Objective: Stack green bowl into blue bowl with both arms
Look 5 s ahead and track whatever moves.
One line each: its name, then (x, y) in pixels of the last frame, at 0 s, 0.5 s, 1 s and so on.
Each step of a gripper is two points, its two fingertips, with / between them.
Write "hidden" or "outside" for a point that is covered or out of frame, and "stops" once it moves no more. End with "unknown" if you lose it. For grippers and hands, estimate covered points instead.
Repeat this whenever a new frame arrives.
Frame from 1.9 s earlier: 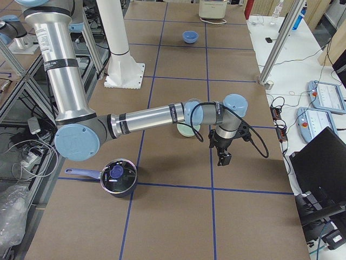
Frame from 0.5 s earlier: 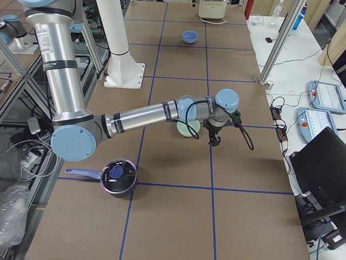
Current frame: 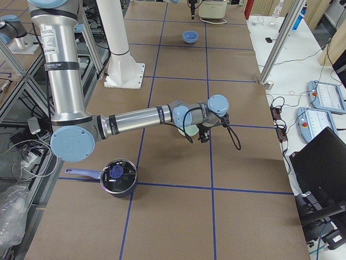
blue bowl: (190, 37) (190, 37) (190, 37) (190, 37) (190, 37) (191, 38) (193, 38) (193, 38) (194, 37) (195, 38) (197, 49)
robot's left gripper: (193, 13)/(193, 17) (194, 19)/(194, 23) (193, 23)/(194, 27) (192, 26)/(193, 30) (192, 29)/(192, 32) (191, 30)/(192, 32) (191, 32)/(191, 32) (191, 32)/(191, 32) (192, 32)/(192, 32) (196, 35)/(196, 35) (192, 49)/(193, 49)
robot's right gripper: (196, 124)/(200, 140) (196, 126)/(199, 139) (194, 126)/(198, 139) (193, 127)/(196, 137) (191, 126)/(194, 136) (191, 129)/(193, 134) (192, 131)/(192, 132) (193, 130)/(193, 131) (195, 128)/(195, 128) (203, 116)/(203, 117) (203, 101)/(203, 101)

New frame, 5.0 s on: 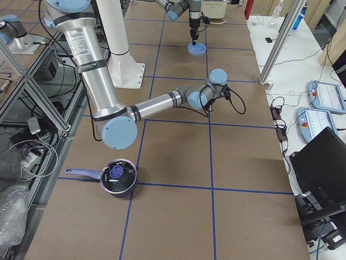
green bowl: hidden hidden hidden (192, 60) (192, 62) (190, 67) (190, 69) (191, 72) stops
blue bowl: (197, 49) hidden hidden (191, 75) stops
robot's left gripper: (192, 49)/(193, 49) (189, 62)/(190, 62) (188, 68)/(188, 68) (189, 62)/(190, 65) (193, 50)/(195, 54) (196, 43)/(197, 47) stops
robot's right gripper: (203, 101)/(203, 102) (202, 88)/(202, 89) (199, 74)/(199, 75) (197, 68)/(197, 68) (193, 68)/(193, 69) (192, 73)/(192, 74) (192, 76)/(192, 77) (193, 76)/(193, 77) stops

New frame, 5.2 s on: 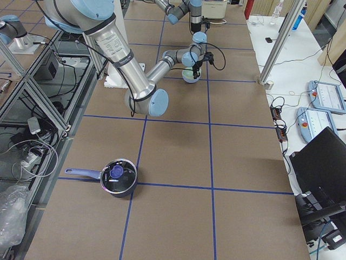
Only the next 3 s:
robot's left gripper: (196, 43)/(197, 47) (200, 35)/(200, 39) (201, 17)/(199, 22) (198, 6)/(196, 11) outside/(194, 2) outside outside
robot's right gripper: (195, 72)/(197, 79) (206, 69)/(208, 80) (214, 78)/(215, 90) (204, 109)/(206, 122) (194, 139)/(196, 154) (195, 150)/(193, 167) (197, 150)/(194, 168)

